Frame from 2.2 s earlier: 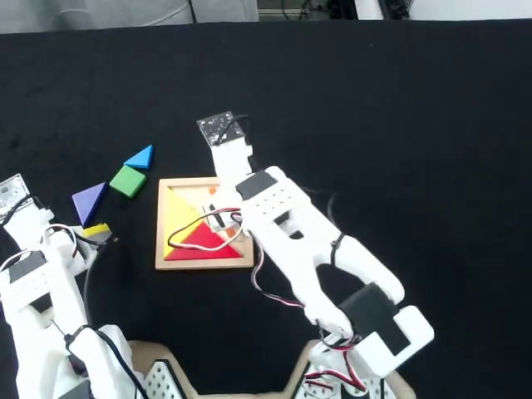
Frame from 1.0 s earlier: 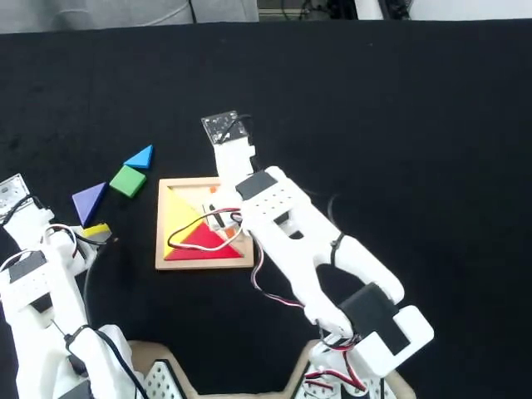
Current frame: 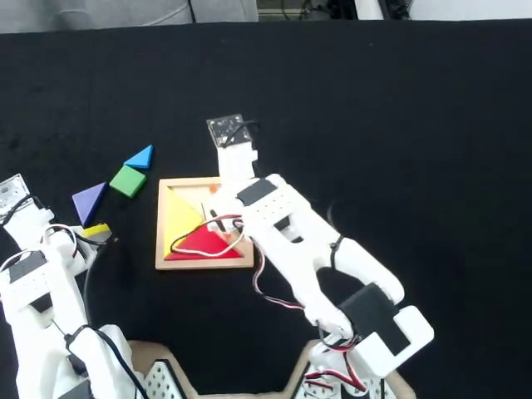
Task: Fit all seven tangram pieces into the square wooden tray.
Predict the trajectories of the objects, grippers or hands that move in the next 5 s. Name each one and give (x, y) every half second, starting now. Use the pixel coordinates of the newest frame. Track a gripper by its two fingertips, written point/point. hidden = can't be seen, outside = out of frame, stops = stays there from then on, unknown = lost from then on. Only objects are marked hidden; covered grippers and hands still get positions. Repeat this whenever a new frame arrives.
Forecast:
orange parallelogram piece: (223, 212) hidden hidden hidden (228, 223) (233, 226) (241, 232) stops
right gripper: (216, 214)/(234, 211) (217, 214)/(236, 212) (219, 214)/(239, 212) (219, 215)/(238, 210) (219, 216)/(238, 208) (222, 219)/(237, 212) (229, 224)/(235, 219) (240, 201)/(248, 198) (241, 200)/(249, 197) (240, 206)/(248, 202) (239, 211)/(246, 207)

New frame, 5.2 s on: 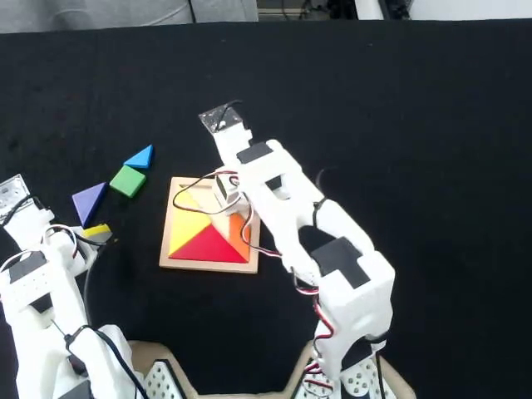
square wooden tray: (211, 224) (211, 224) (211, 224) (211, 224) (211, 224) (210, 225) (208, 227) (207, 228) (206, 229) (205, 229) (201, 230)
yellow triangle piece: (186, 222) (186, 222) (186, 222) (186, 222) (186, 222) (185, 223) (183, 224) (180, 226) (180, 226) (179, 227) (175, 230)
red triangle piece: (209, 248) (209, 248) (209, 248) (209, 248) (209, 248) (208, 249) (206, 250) (204, 251) (204, 252) stops
right gripper: (239, 213)/(246, 209) (239, 214)/(247, 210) (235, 209)/(243, 206) (232, 216)/(239, 212) (230, 222)/(236, 217) (230, 221)/(237, 217) (237, 212)/(244, 208) (244, 203)/(251, 200) (247, 199)/(254, 196) (247, 197)/(254, 194) (251, 194)/(258, 191)

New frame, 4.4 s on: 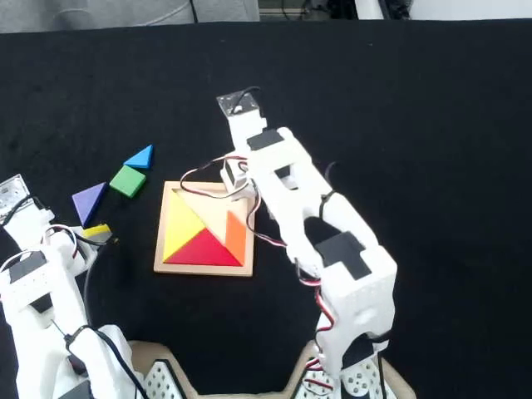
left gripper: (111, 232)/(106, 228) (111, 232)/(106, 228) (111, 232)/(106, 228) (101, 231)/(96, 227) (88, 225)/(75, 220) (94, 211)/(60, 206) (104, 211)/(60, 200) (112, 223)/(75, 202) (111, 220)/(79, 196) (112, 217)/(81, 194) (114, 214)/(83, 193)
right gripper: (247, 197)/(254, 194) (247, 197)/(254, 194) (251, 192)/(259, 188) (239, 200)/(246, 196) (256, 197)/(263, 194) (304, 182)/(312, 180) (333, 172)/(341, 172) (332, 173)/(340, 173) stops

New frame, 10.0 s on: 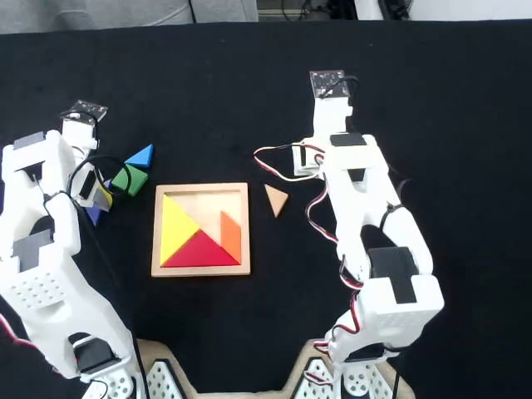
purple triangle piece: (96, 201) (92, 195) (85, 180) (150, 182) (216, 185) (217, 191) (214, 197) stops
left gripper: (109, 209)/(91, 197) (105, 206)/(87, 192) (98, 194)/(80, 179) (152, 197)/(145, 179) (210, 199)/(211, 179) (214, 209)/(214, 183) (215, 219)/(213, 187) (201, 208)/(198, 187) (204, 198)/(199, 188) (206, 195)/(202, 187) (210, 189)/(205, 182)
right gripper: (326, 181)/(334, 181) (326, 181)/(334, 181) (326, 181)/(334, 181) (340, 173)/(348, 173) (376, 172)/(384, 174) stops

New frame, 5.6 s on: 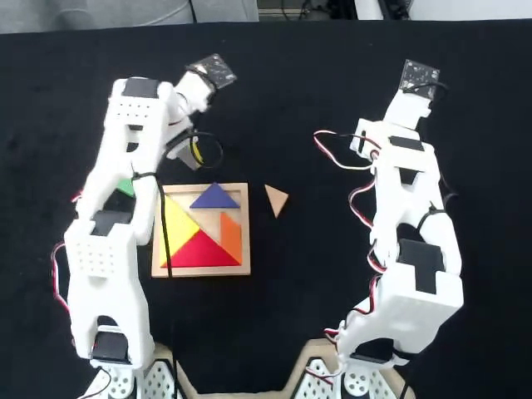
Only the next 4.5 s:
purple triangle piece: (214, 199) (215, 199) (224, 203) (227, 204) (228, 205) (229, 206) stops
left gripper: (199, 169)/(194, 164) (207, 184)/(203, 178) (227, 190)/(223, 184) (224, 201)/(220, 194) (214, 214)/(210, 206) (215, 218)/(211, 211) (218, 221)/(214, 213) (207, 203)/(201, 196) (186, 171)/(178, 165) (140, 195)/(132, 189)

